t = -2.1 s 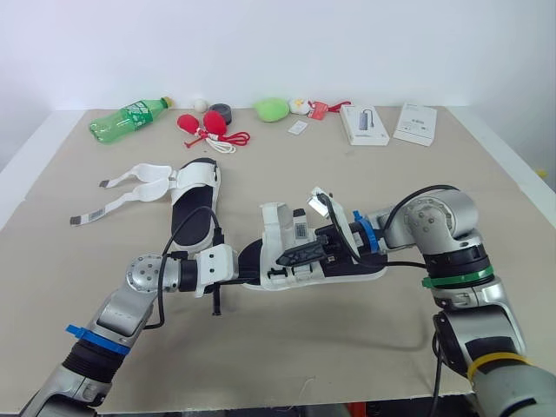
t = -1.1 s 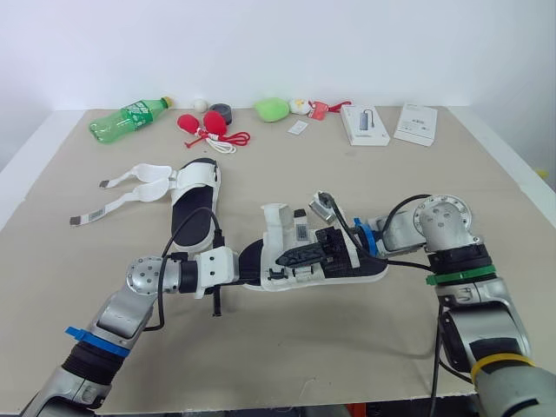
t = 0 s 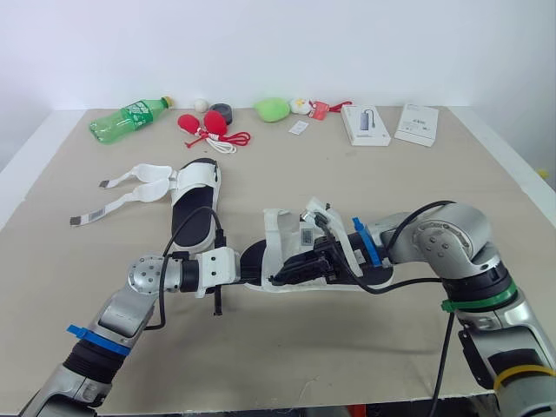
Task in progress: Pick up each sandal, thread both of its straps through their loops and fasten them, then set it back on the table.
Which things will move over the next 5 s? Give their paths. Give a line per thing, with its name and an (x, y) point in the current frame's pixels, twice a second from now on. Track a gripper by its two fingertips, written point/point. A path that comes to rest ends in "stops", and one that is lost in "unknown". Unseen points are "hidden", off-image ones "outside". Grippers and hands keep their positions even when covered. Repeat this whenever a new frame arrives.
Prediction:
right gripper: (270, 279)/(274, 282) (266, 265)/(270, 267) (268, 267)/(272, 270) (276, 269)/(279, 276) (295, 259)/(300, 285) (287, 273)/(291, 290) (278, 287)/(281, 295) (279, 283)/(283, 298) (285, 266)/(293, 299) (292, 249)/(302, 300) (276, 274)/(295, 312)

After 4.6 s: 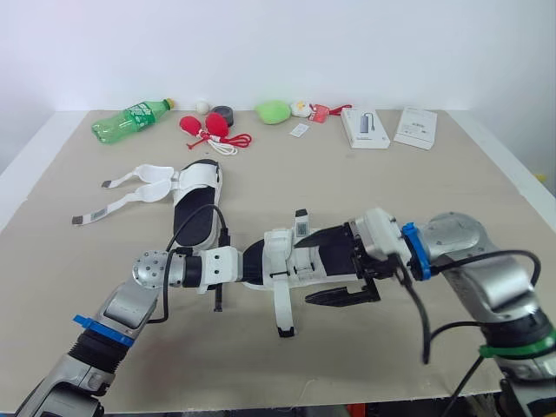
left gripper: (263, 275)/(263, 281) (263, 275)/(263, 282) (263, 275)/(263, 282) (262, 275)/(262, 282) (262, 275)/(262, 281) (262, 275)/(262, 281) (263, 274)/(263, 281) (263, 274)/(263, 281) (262, 264)/(262, 276) (259, 249)/(260, 276) (257, 248)/(260, 290)
right gripper: (294, 246)/(304, 300) (271, 281)/(293, 315) (273, 303)/(285, 316) (262, 270)/(268, 271) (263, 239)/(268, 236) (267, 232)/(274, 205) (260, 232)/(262, 220) (269, 216)/(270, 211) (301, 208)/(302, 193) (328, 238)/(325, 206) (321, 244)/(309, 210)

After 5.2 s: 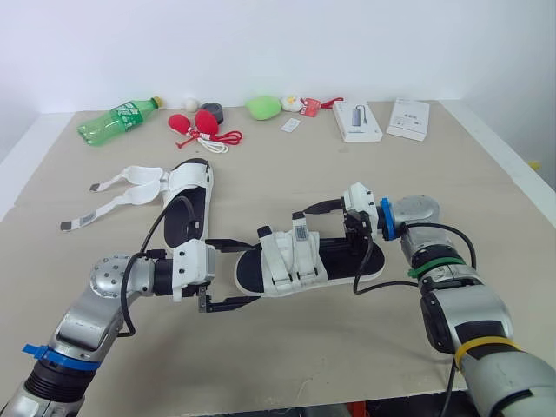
black and white sandal: (308, 262) (323, 231) (339, 200) (349, 189) (355, 192) (361, 195) (364, 195) stops
black and white sandal: (186, 202) (187, 202) (187, 202) (187, 203) (186, 203) (184, 203) (186, 203) (186, 203) (198, 217) (217, 240) (239, 275)
left gripper: (256, 248)/(261, 296) (257, 241)/(264, 289) (258, 234)/(267, 282) (258, 229)/(270, 275) (257, 225)/(271, 268) (256, 221)/(273, 261) (203, 200)/(235, 219) (180, 189)/(205, 196) (202, 206)/(213, 213) (228, 236)/(233, 246) (245, 293)/(248, 300)
right gripper: (318, 246)/(302, 211) (338, 225)/(331, 198) (358, 205)/(360, 186) (362, 202)/(370, 185) (355, 212)/(368, 191) (349, 221)/(366, 198) (303, 218)/(307, 185) (274, 223)/(272, 189) (275, 221)/(274, 188) (279, 219)/(281, 186) (295, 246)/(292, 210)

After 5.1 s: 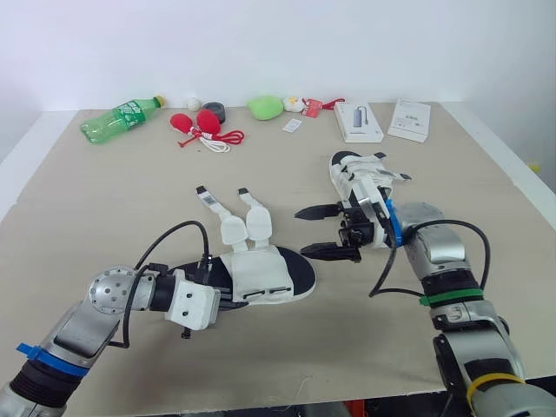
left gripper: (246, 296)/(249, 303) (248, 301)/(251, 308) (229, 284)/(239, 324) (219, 258)/(226, 278) (217, 210)/(227, 215) (225, 211)/(237, 205) (234, 204)/(244, 196) (240, 194)/(244, 190) (250, 221)/(255, 217) (263, 272)/(269, 261) (241, 278)/(249, 272)
right gripper: (299, 252)/(294, 215) (312, 264)/(306, 227) (316, 264)/(311, 228) (297, 285)/(296, 280) stops

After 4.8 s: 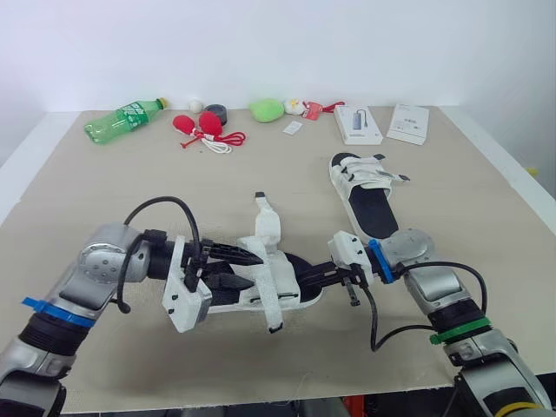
left gripper: (255, 283)/(264, 262) (219, 269)/(226, 288) (256, 302)/(266, 324) (248, 306)/(254, 330) (247, 330)/(252, 355) (267, 313)/(273, 327) (272, 309)/(276, 311) (262, 295)/(266, 297) (252, 281)/(256, 283) (248, 272)/(252, 274) (253, 270)/(256, 272)

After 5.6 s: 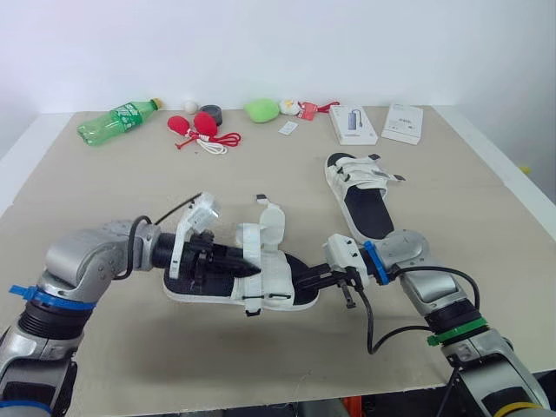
left gripper: (258, 268)/(261, 270) (261, 267)/(264, 269) (241, 290)/(245, 293) (221, 313)/(226, 316) (248, 331)/(254, 356) (264, 334)/(267, 336) (265, 364)/(269, 367) (261, 381)/(264, 385) (256, 367)/(266, 360) (252, 353)/(268, 336) (248, 339)/(269, 311)

